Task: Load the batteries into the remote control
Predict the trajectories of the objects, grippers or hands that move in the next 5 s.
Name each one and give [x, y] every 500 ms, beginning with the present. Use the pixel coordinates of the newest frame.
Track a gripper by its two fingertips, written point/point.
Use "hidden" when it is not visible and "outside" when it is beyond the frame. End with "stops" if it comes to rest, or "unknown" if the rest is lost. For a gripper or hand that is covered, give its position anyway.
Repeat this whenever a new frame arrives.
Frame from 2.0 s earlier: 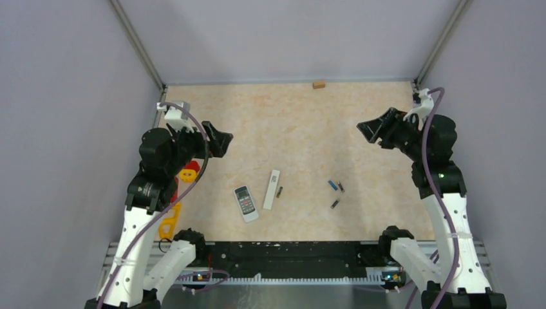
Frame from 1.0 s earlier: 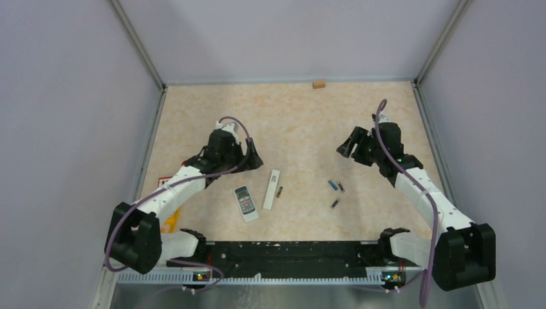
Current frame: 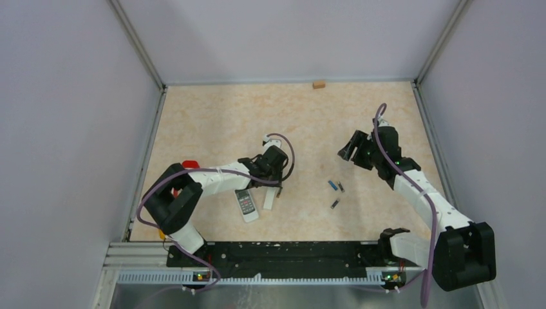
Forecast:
slim white remote control: [271, 190] [272, 178] [280, 139] [281, 128] [280, 123] [273, 123] [263, 126] [270, 119] [282, 118] [278, 132] [275, 140]
white battery cover: [271, 190] [272, 178] [280, 139] [281, 128] [280, 123] [273, 123] [263, 126] [270, 119] [282, 118] [278, 132] [275, 140]
robot's left gripper: [268, 180]/[278, 181] [266, 172]/[272, 172] [283, 122]/[286, 122] [290, 110]/[290, 109] [285, 107]/[286, 105] [267, 113]/[271, 109] [257, 124]/[262, 120] [241, 113]/[259, 109] [261, 104]/[263, 118] [269, 123]/[264, 139] [265, 132]/[260, 146]
robot's right gripper: [339, 153]/[352, 158] [333, 153]/[345, 157] [303, 145]/[310, 145] [291, 138]/[292, 136] [279, 134]/[280, 132] [263, 135]/[276, 132] [258, 144]/[265, 143] [276, 123]/[278, 123] [288, 132]/[287, 132] [280, 148]/[279, 149] [280, 154]/[278, 155]

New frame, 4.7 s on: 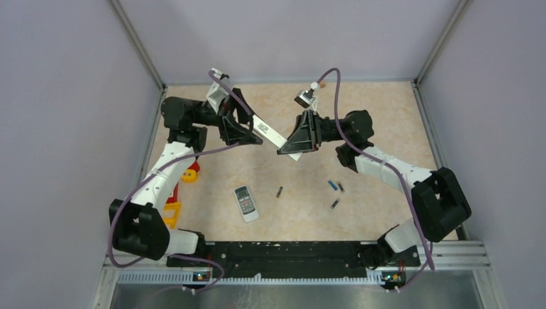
slim white remote control: [276, 137] [275, 141] [275, 145] [276, 141] [277, 131] [278, 127] [273, 120] [269, 118] [270, 125] stops
white battery cover: [276, 137] [275, 141] [275, 145] [276, 140] [277, 130] [278, 126] [273, 119] [269, 116] [270, 124] [270, 124] [273, 117]
robot's left gripper: [267, 126]/[262, 140] [266, 132]/[260, 151] [268, 138]/[264, 150] [270, 134]/[268, 143] [270, 125]/[270, 134] [269, 122]/[270, 130] [267, 121]/[267, 128] [261, 113]/[262, 121] [261, 121]/[262, 128] stops
robot's right gripper: [279, 150]/[277, 151] [280, 155]/[278, 156] [279, 158]/[276, 159] [282, 149]/[273, 154] [290, 126]/[283, 132] [289, 124]/[286, 127] [291, 125]/[286, 129] [294, 126]/[291, 132] [290, 126]/[291, 130] [293, 127]/[293, 128] [296, 119]/[296, 119]

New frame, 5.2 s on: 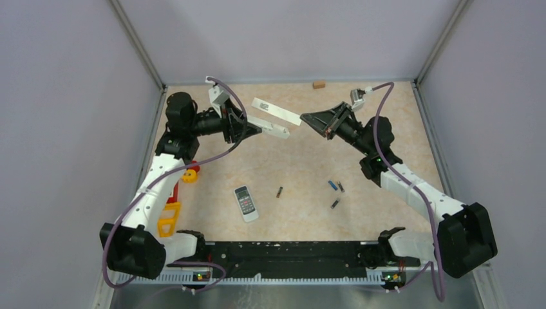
slim white remote control: [265, 126] [267, 131] [268, 130] [270, 129] [270, 126] [269, 117] [262, 114] [263, 121] [265, 129] [249, 135] [236, 132]
white battery cover: [276, 111] [290, 137] [296, 146] [301, 155] [305, 161] [305, 161] [305, 161] [305, 161] [305, 161] [305, 161] hidden
robot's left gripper: [259, 122]/[261, 129] [262, 126]/[264, 131] [262, 126]/[264, 132] [262, 128]/[263, 135] [264, 122]/[264, 129] [259, 109]/[266, 123] [253, 108]/[258, 105] [253, 105]/[255, 100] [258, 109]/[261, 109] [249, 122]/[254, 123] [233, 118]/[238, 118]
robot's right gripper: [302, 115]/[302, 115] [313, 139]/[313, 139] [320, 155]/[330, 163] [303, 127]/[307, 137] [288, 126]/[284, 134] [288, 119]/[286, 121] [278, 116]/[278, 117] [278, 117]/[279, 118] [279, 122]/[286, 126] [297, 150]/[306, 151] [273, 184]/[282, 183]

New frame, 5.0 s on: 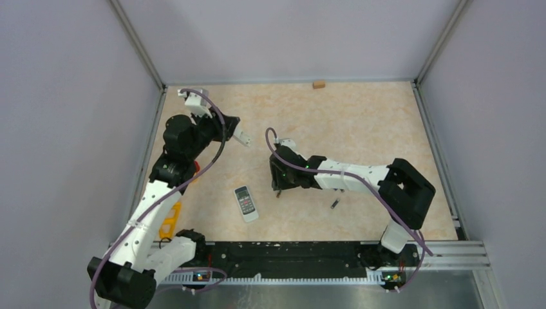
slim white remote control: [235, 131] [235, 131] [236, 131] [236, 131] [237, 131] [239, 132] [262, 143] [276, 153] stops
dark green battery: [279, 192] [280, 192] [280, 192] [281, 192] hidden hidden [290, 156] [287, 157] [285, 163] stops
robot's left gripper: [232, 117]/[238, 118] [234, 118]/[240, 118] [234, 117]/[240, 118] [234, 117]/[240, 118] [234, 117]/[240, 118] [236, 118]/[241, 119] [260, 124]/[263, 125] [278, 136]/[280, 135] [279, 141]/[281, 139] stops
robot's right gripper: [274, 185]/[283, 183] [277, 187]/[285, 186] [277, 189]/[283, 188] [280, 192]/[285, 191] [282, 195]/[285, 194] [281, 191]/[283, 190] [292, 159]/[293, 159] [288, 157]/[289, 156] [286, 165]/[287, 164] stops

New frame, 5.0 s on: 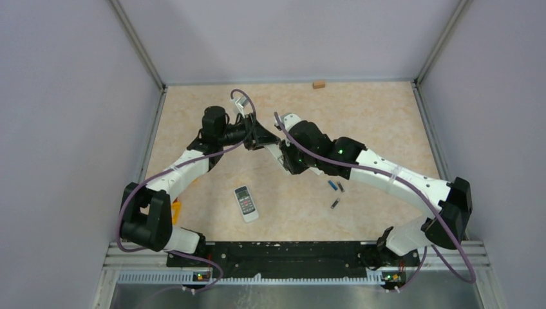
dark green battery: [284, 163] hidden hidden [285, 161] hidden [287, 163] [288, 159] [289, 155] stops
robot's right gripper: [285, 165]/[288, 163] [285, 165]/[289, 163] [287, 162]/[290, 160] [285, 159]/[288, 158] [283, 159]/[290, 156] [284, 152]/[297, 149] [287, 150]/[304, 150] [290, 146]/[299, 147] [289, 147]/[295, 148] [287, 146]/[292, 147] [284, 145]/[295, 147]

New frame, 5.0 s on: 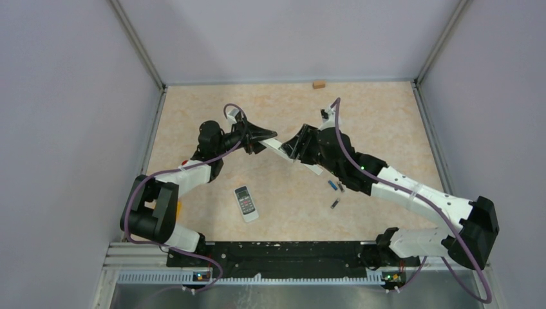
slim white remote control: [276, 147] [276, 147] [277, 147] [277, 147] [277, 145] [276, 144] [276, 144] [273, 151] [269, 158] [267, 162] [267, 162]
dark green battery: [287, 153] [287, 152] [287, 152] [287, 151] [287, 149] [286, 149] [285, 149] [280, 156] [275, 164] [272, 168] [272, 168]
robot's left gripper: [277, 138]/[277, 133] [277, 138]/[277, 133] [278, 138]/[277, 133] [278, 136]/[277, 131] [277, 134]/[276, 129] [278, 133]/[276, 128] [277, 133]/[276, 128] [274, 130]/[275, 128] [270, 141]/[272, 141] stops
robot's right gripper: [284, 145]/[295, 147] [285, 141]/[301, 146] [290, 150]/[304, 157] [291, 148]/[298, 157] [291, 145]/[293, 151] [290, 146]/[291, 150] [290, 148]/[292, 151] [291, 145]/[301, 153] [310, 143]/[320, 145] [330, 176]/[341, 177] [330, 180]/[337, 180]

